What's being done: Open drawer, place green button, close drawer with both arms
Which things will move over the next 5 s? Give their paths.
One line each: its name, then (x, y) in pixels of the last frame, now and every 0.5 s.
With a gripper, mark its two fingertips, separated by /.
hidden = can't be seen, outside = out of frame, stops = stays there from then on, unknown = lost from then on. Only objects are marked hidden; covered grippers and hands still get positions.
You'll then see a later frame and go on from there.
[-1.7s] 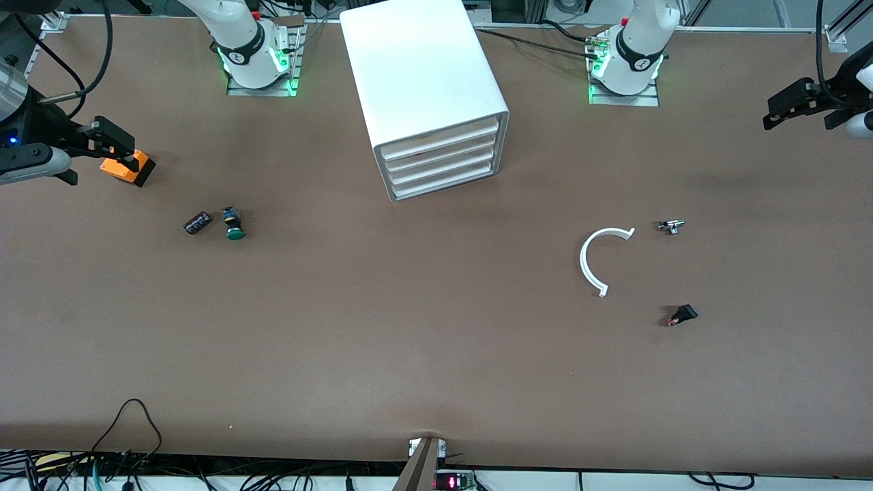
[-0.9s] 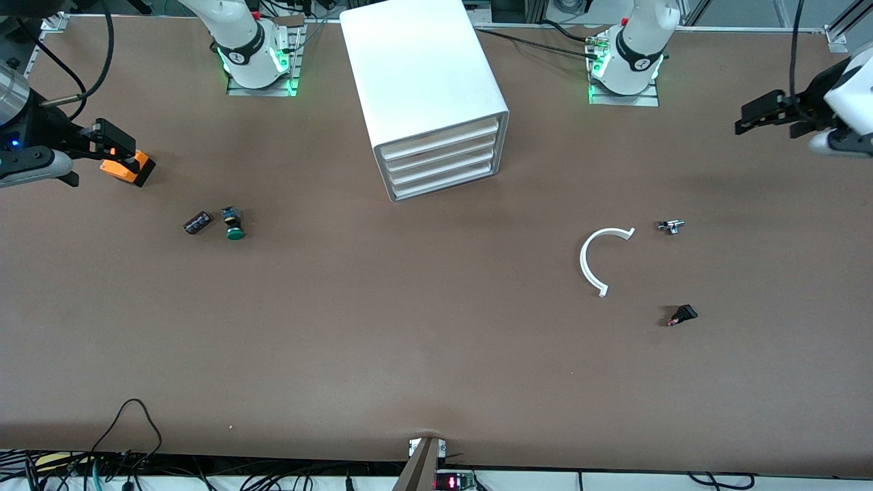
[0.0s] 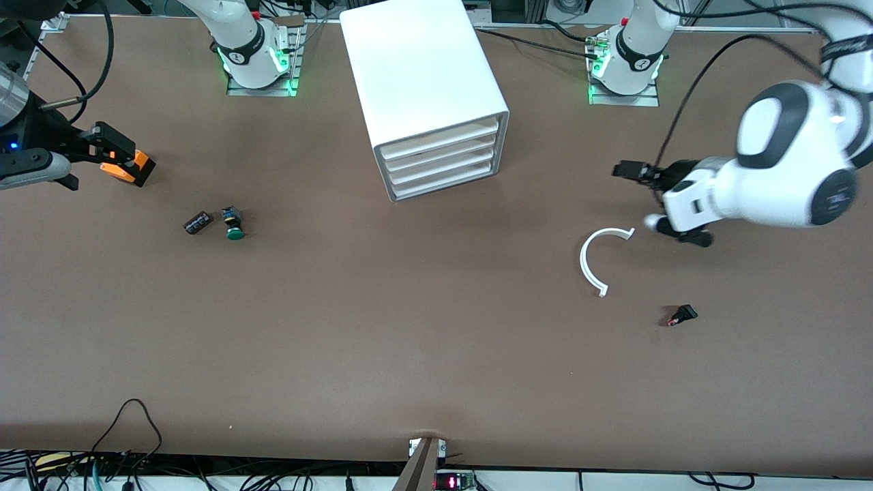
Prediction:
green button: (233, 224) (233, 224) (233, 224) (233, 224) (233, 224) (233, 224) (233, 224) (233, 224) (229, 226) (229, 232) (269, 231)
white drawer: (428, 117) (428, 117) (428, 117) (428, 117) (428, 117) (428, 117) (428, 117) (429, 120) (433, 135) (440, 158) (443, 168)
robot's left gripper: (613, 171)/(647, 184) (554, 182)/(580, 197) (497, 184)/(516, 200) (468, 178)/(477, 191) (443, 162)/(448, 176) (433, 159)/(436, 168) (429, 160)/(431, 165) (428, 170)/(428, 172) (431, 182)/(431, 183) (435, 202)/(436, 204) (439, 217)/(439, 219)
robot's right gripper: (81, 187)/(136, 175) (101, 214)/(154, 203) (137, 223)/(183, 211) (175, 233)/(215, 220) (202, 222)/(237, 208) (213, 223)/(246, 210) (221, 226)/(242, 217) (225, 225)/(236, 220) (222, 225)/(233, 220) (208, 238)/(221, 233) (255, 245)/(269, 241)

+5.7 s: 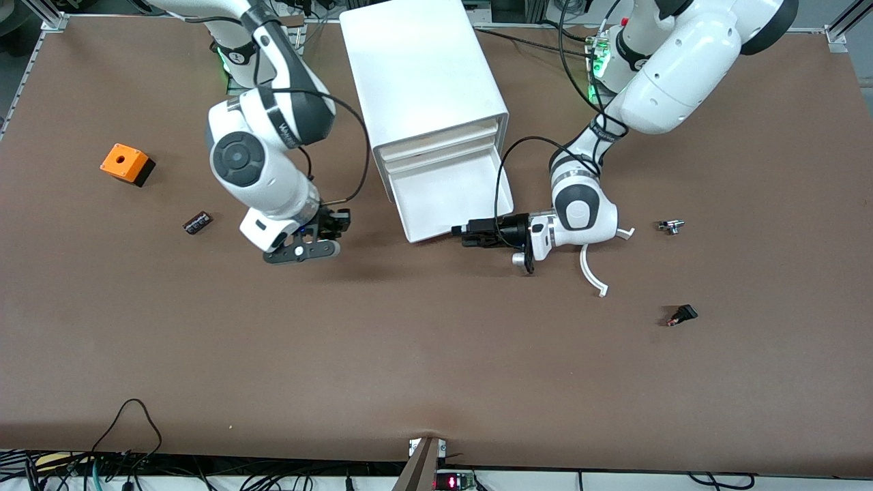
green button: (325, 229) (365, 212) hidden hidden hidden hidden (431, 202) (426, 188) hidden hidden hidden
white drawer: (447, 183) (447, 183) (447, 183) (447, 183) (447, 183) (447, 183) (446, 180) (441, 165) (432, 133) (428, 117) (428, 117)
robot's left gripper: (451, 233)/(461, 243) (475, 229)/(492, 235) (507, 232)/(534, 237) (540, 240)/(574, 249) (525, 249)/(559, 241) (487, 248)/(520, 235) (458, 239)/(490, 225) (446, 228)/(478, 214) (425, 197)/(458, 187) (421, 185)/(454, 178) (442, 209)/(477, 199)
robot's right gripper: (321, 236)/(336, 234) (358, 216)/(372, 215) (396, 203)/(410, 203) (421, 199)/(434, 199) (424, 200)/(439, 201) (408, 206)/(443, 208) (335, 223)/(379, 227) (258, 227)/(305, 226) (157, 195)/(205, 186) (100, 179)/(148, 164) (92, 181)/(144, 165)

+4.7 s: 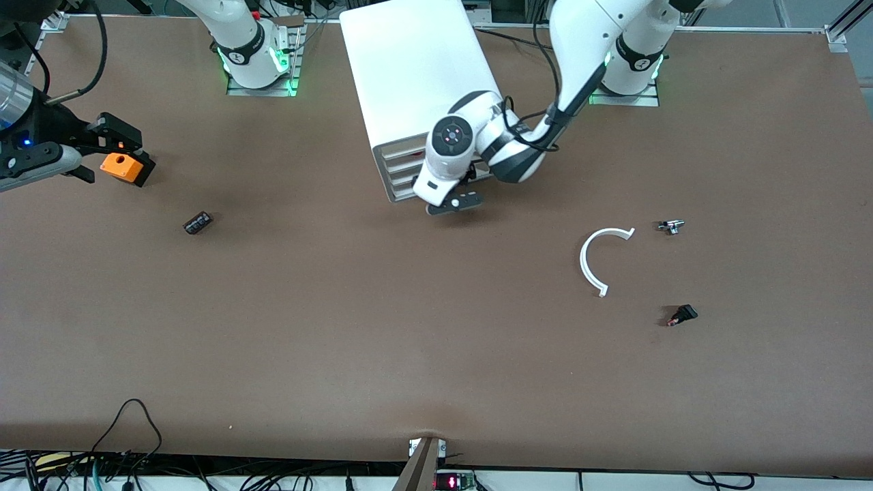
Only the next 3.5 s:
robot's left gripper: (426, 190)/(459, 182) (464, 226)/(501, 216) (530, 236)/(571, 229) (624, 230)/(671, 229) (715, 199)/(767, 202) (746, 167)/(800, 169) (747, 129)/(802, 131) (764, 128)/(820, 131)
robot's right gripper: (95, 178)/(146, 162) (89, 183)/(141, 166) (77, 185)/(133, 168) (87, 191)/(144, 177) (78, 190)/(136, 179) (83, 200)/(140, 188) stops

